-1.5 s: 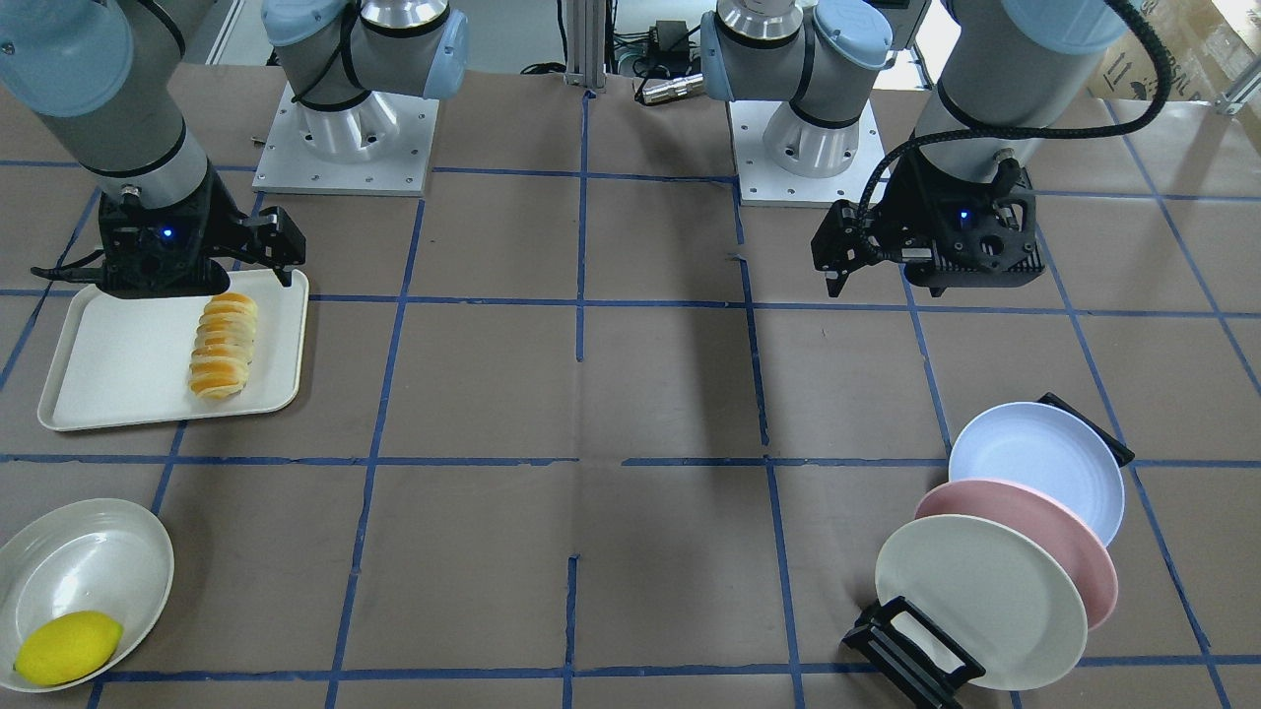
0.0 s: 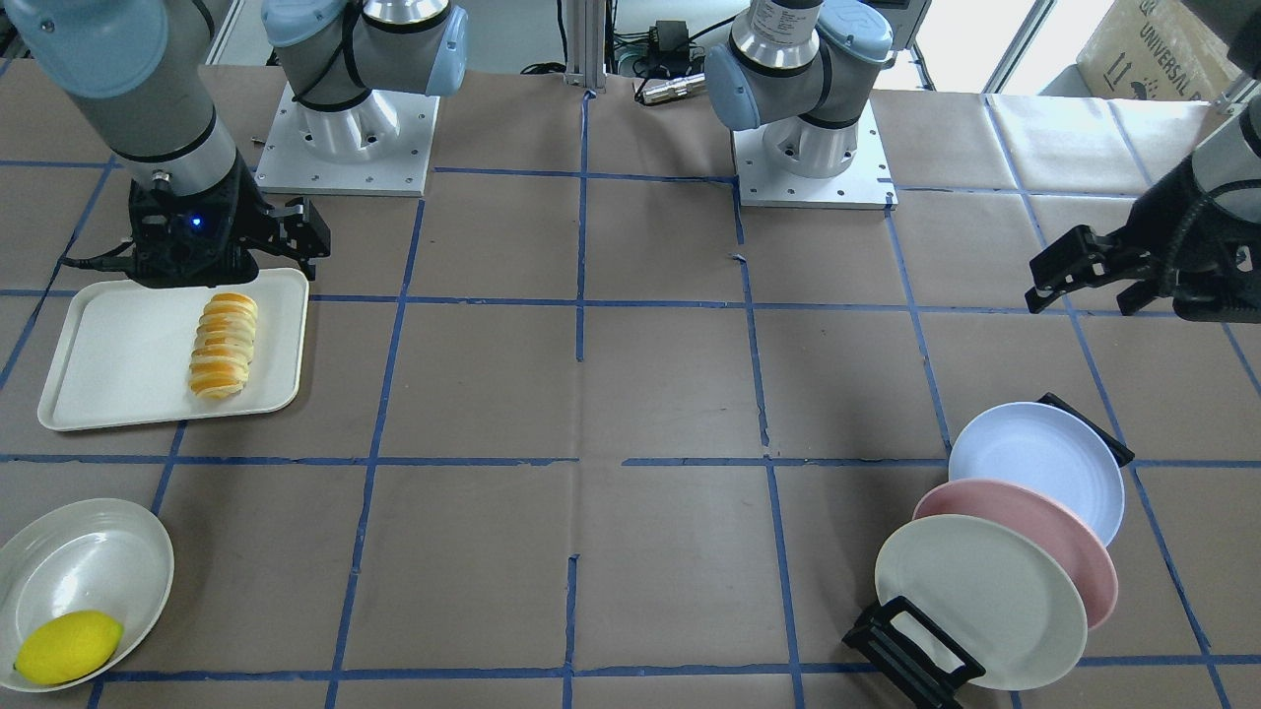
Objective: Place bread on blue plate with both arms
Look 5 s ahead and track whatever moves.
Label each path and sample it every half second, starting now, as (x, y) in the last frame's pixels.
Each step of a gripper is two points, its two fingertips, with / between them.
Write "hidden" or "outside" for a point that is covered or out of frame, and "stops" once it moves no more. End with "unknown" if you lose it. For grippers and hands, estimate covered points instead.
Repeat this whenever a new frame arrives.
bread loaf: (225, 345) (225, 345) (225, 345) (224, 341) (221, 325) (252, 299) (291, 270) (331, 241) (348, 233) (372, 255) (442, 324)
blue plate: (1036, 475) (1036, 475) (1036, 475) (1037, 475) (1040, 476) (993, 434) (931, 379) (870, 324) (743, 349) (619, 401) (585, 429)
robot's left gripper: (1119, 311)/(1035, 309) (1229, 405)/(1151, 393) (1169, 483)/(1109, 467) (1109, 492)/(1075, 484) (1102, 491)/(1095, 489) (1130, 473)/(1126, 472) (1156, 391)/(1151, 390) (995, 323)/(990, 322) (809, 353)/(804, 352) (682, 402)/(677, 401) (654, 430)/(645, 429)
robot's right gripper: (307, 277)/(217, 282) (279, 327)/(198, 331) (257, 347)/(184, 351) (266, 349)/(200, 351) (235, 336)/(223, 337) (207, 305)/(200, 306) (270, 270)/(262, 271) (336, 248)/(329, 248) (352, 245)/(344, 246) (364, 258)/(357, 258) (453, 340)/(446, 341)

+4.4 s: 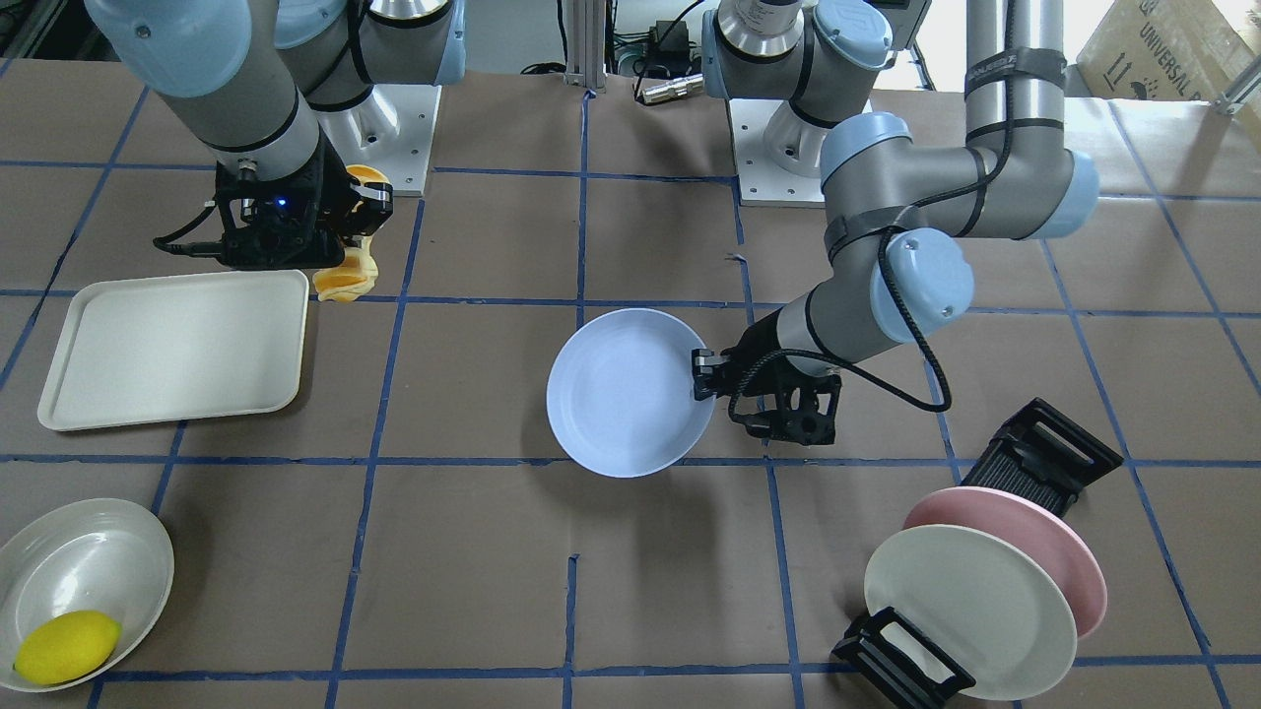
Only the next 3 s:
bread loaf: (353, 234) (423, 306) (490, 367) (557, 426) (601, 465) stops
blue plate: (630, 392) (590, 423) (582, 435) (579, 443) stops
robot's left gripper: (707, 393)/(702, 392) (656, 422)/(650, 421) (701, 440)/(655, 438) (852, 370)/(782, 377) (902, 308)/(820, 313) (920, 290)/(832, 294) (938, 268)/(845, 271)
robot's right gripper: (357, 249)/(349, 249) (421, 315)/(414, 316) (525, 401)/(518, 403) (592, 456)/(580, 459) (618, 471)/(551, 484) (578, 435)/(500, 451) (439, 357)/(351, 365)

